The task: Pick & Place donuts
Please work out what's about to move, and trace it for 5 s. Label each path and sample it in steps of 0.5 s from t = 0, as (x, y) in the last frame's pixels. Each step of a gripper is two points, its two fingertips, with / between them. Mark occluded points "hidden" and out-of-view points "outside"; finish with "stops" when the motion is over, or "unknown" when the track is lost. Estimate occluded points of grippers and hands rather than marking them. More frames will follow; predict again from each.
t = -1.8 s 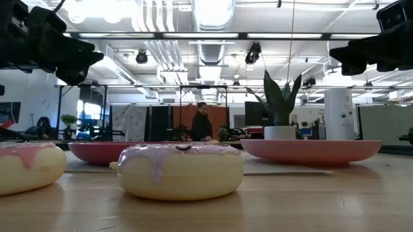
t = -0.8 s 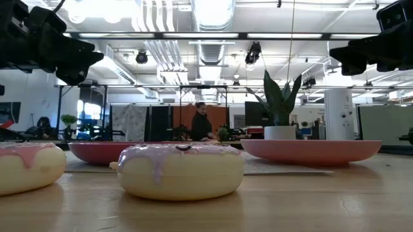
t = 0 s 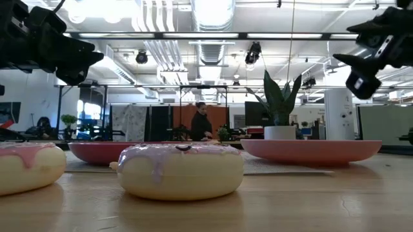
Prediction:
large chocolate-glazed donut: hidden hidden hidden hidden hidden hidden hidden hidden (384, 81) (344, 126) (337, 141)
robot's right gripper: (347, 33)/(335, 56) (321, 45)/(320, 65) (331, 53)/(335, 76) outside outside outside outside outside (377, 97)/(376, 98) (337, 144)/(335, 146) (338, 131)/(329, 134)

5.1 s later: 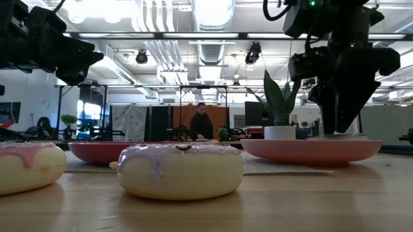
large pink-glazed donut: (19, 168) (19, 168) (19, 168) (19, 168) (19, 168) (19, 168) (19, 168) (19, 168) (43, 136) (157, 84) (244, 67)
robot's left gripper: (99, 62)/(93, 56) (100, 51)/(95, 41) (103, 49)/(102, 37) (100, 60)/(103, 48) (50, 79)/(43, 67) (4, 132)/outside (24, 137)/(0, 122) (9, 181)/outside (30, 153)/(29, 152) (185, 78)/(185, 78) (252, 65)/(252, 65)
robot's right gripper: (341, 132)/(329, 136) (306, 88)/(312, 97) (294, 91)/(308, 101) (296, 93)/(306, 102) (304, 98)/(309, 105) (305, 98)/(307, 104) (307, 99)/(307, 105) (307, 99)/(308, 105) (306, 79)/(305, 87) (320, 70)/(315, 86) (274, 47)/(276, 68)

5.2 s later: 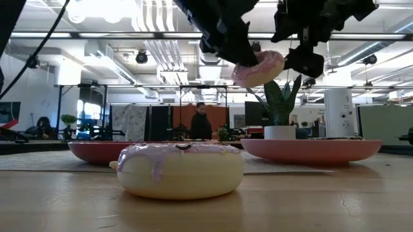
large purple-glazed donut: (181, 171) (181, 171) (181, 171) (181, 171) (181, 171) (181, 171) (181, 171) (177, 169) (224, 152) (271, 134) (299, 125)
large pink-glazed donut: (258, 69) (263, 65) (278, 94) (286, 123) (292, 131) (292, 134) stops
robot's left gripper: (257, 68)/(257, 68) (261, 64)/(262, 64) (227, 84)/(236, 83) (193, 85)/(200, 83) (157, 80)/(164, 72) (145, 76)/(129, 57) (198, 124)/(185, 107) (196, 167)/(190, 165) (234, 99)/(234, 99) (292, 98)/(293, 98) (288, 122)/(294, 119)
robot's right gripper: (273, 44)/(276, 69) (266, 47)/(269, 68) (275, 81)/(275, 82) (287, 131)/(289, 133) (282, 120)/(293, 129) (300, 101)/(306, 109) (315, 95)/(317, 102) (315, 96)/(315, 102) (314, 85)/(314, 92) (317, 76)/(320, 82) (320, 81)/(323, 86)

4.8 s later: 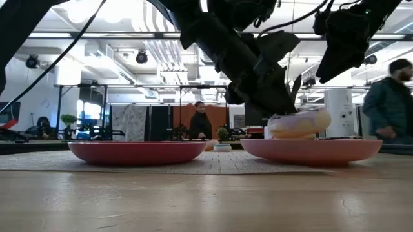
large purple-glazed donut: (299, 123) (299, 128) (298, 132) stops
small red-glazed donut: hidden hidden hidden hidden hidden hidden (123, 144) (143, 113) (124, 128) (110, 146) hidden
robot's left gripper: (293, 119)/(294, 118) (272, 128)/(283, 124) (210, 99)/(217, 98) (134, 118)/(144, 114) (114, 135)/(124, 133) (119, 146)/(126, 144) (119, 149)/(121, 148) (144, 109)/(144, 109) (122, 130)/(122, 130) (105, 136)/(108, 134) (143, 120)/(150, 117)
robot's right gripper: (318, 78)/(321, 83) (322, 86)/(326, 91) (319, 85)/(323, 90) (315, 84)/(321, 90) (309, 83)/(317, 90) (303, 90)/(312, 97) (302, 97)/(311, 102) stops

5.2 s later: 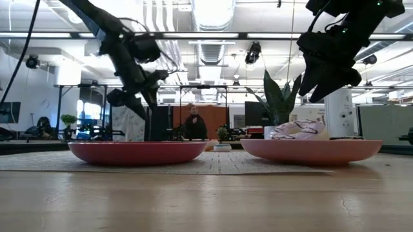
small pale pink donut: hidden hidden hidden hidden hidden (159, 123) (148, 134) (142, 137) (139, 134) (139, 132) (139, 124)
robot's left gripper: (149, 119)/(157, 115) (151, 141)/(159, 137) (151, 140)/(158, 138) (148, 147)/(154, 145) (151, 150)/(152, 150) (161, 108)/(161, 108) (146, 138)/(146, 138) (141, 139)/(144, 137) (140, 135)/(143, 134) (133, 137)/(135, 136) (138, 126)/(138, 125)
robot's right gripper: (301, 96)/(310, 102) (301, 96)/(311, 102) (301, 96)/(311, 102) (302, 97)/(312, 103) (302, 97)/(312, 103) (302, 97)/(312, 103) (302, 97)/(311, 102) (302, 97)/(311, 102) (288, 80)/(296, 94) (214, 82)/(221, 97) (161, 82)/(162, 86)

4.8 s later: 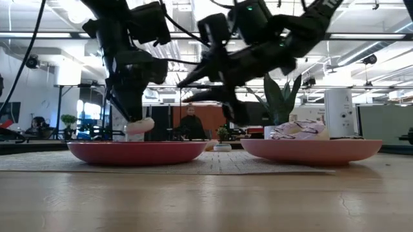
small pale pink donut: (139, 126) (138, 120) hidden hidden hidden hidden hidden hidden (159, 125) (148, 90) (145, 79)
robot's left gripper: (139, 128)/(140, 126) (139, 118)/(139, 118) (135, 122)/(137, 119) (135, 121)/(138, 114) (130, 111)/(133, 104) (115, 90)/(120, 84) (113, 89)/(118, 85) (108, 99)/(113, 95) (110, 95)/(114, 91) (121, 63)/(122, 61) (133, 61)/(138, 60)
robot's right gripper: (178, 88)/(183, 100) (143, 92)/(143, 92) (136, 98)/(136, 99) (143, 102)/(143, 102) (183, 108)/(184, 111) (176, 125)/(175, 126) (169, 143)/(169, 142) (172, 160)/(171, 158) (160, 121)/(160, 121) (149, 86)/(149, 87) (146, 77)/(146, 77)

